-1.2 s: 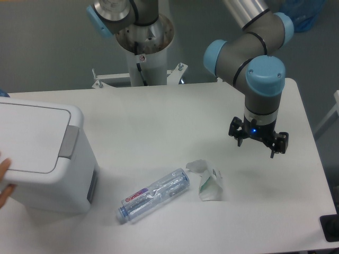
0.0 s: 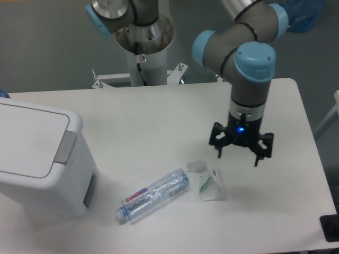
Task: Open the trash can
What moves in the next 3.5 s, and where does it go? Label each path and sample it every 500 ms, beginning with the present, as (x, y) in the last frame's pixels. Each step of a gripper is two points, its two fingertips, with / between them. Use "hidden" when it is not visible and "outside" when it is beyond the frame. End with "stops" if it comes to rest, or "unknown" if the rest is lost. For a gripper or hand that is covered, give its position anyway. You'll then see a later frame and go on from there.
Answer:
gripper: (256, 160)/(223, 154) (218, 176)/(179, 168) (143, 175)/(103, 159) (106, 164)/(68, 146) (104, 165)/(66, 148) (104, 167)/(67, 151) (104, 168)/(67, 151) (122, 168)/(83, 152)

